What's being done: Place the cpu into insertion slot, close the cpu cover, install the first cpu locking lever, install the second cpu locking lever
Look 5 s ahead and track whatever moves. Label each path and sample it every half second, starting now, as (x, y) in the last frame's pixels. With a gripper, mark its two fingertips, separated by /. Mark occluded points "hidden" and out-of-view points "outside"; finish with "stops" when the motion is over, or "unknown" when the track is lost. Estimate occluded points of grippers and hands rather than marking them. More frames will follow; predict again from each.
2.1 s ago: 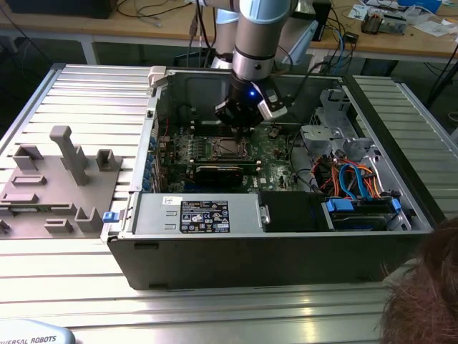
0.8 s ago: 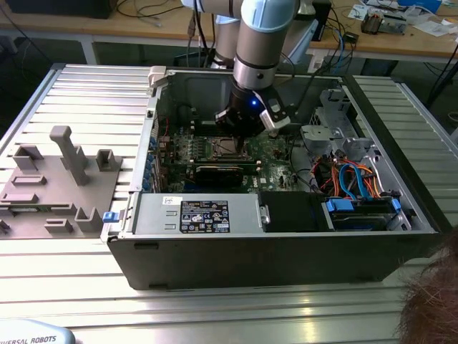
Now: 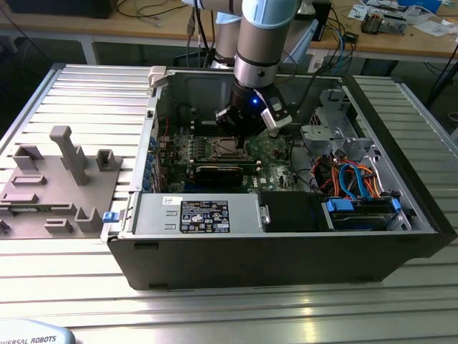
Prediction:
gripper: (240, 147)/(240, 147) (240, 143)/(240, 143) (241, 140)/(240, 140) (241, 138)/(241, 138) (241, 136)/(241, 136) (242, 133)/(241, 133) (242, 131)/(242, 131) stops

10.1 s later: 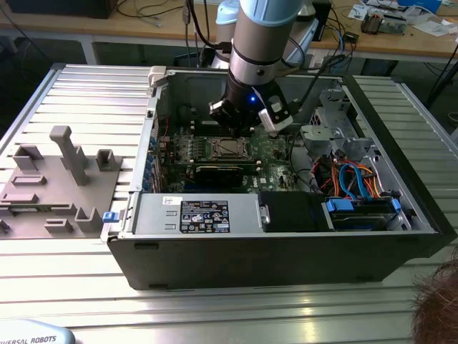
second metal cpu locking lever: (238, 149) (238, 149) (238, 149) (238, 149) (238, 149) (238, 150) (236, 151) (234, 152) (233, 153) (231, 154) (229, 155)
gripper: (236, 137)/(236, 137) (236, 138)/(236, 138) (237, 140)/(236, 140) (237, 141)/(236, 141) (237, 142)/(236, 142) (237, 144)/(237, 144) (235, 146)/(234, 146) (230, 149)/(230, 149) (227, 150)/(227, 150) (223, 153)/(223, 153) (222, 155)/(221, 155)

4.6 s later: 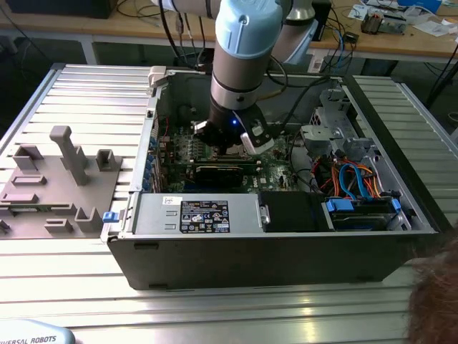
gripper: (223, 153)/(223, 153) (221, 156)/(221, 156) (220, 158)/(219, 158) (219, 159)/(219, 159) (216, 160)/(216, 160) (214, 160)/(214, 160) (213, 160)/(213, 160) stops

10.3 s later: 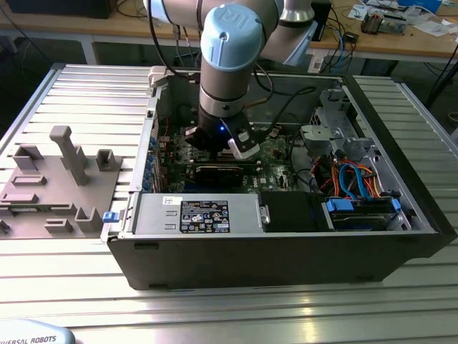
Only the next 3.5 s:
gripper: (214, 157)/(214, 157) (216, 156)/(215, 156) (219, 154)/(219, 154) (224, 154)/(224, 154) (229, 152)/(229, 152) (231, 149)/(231, 149) stops

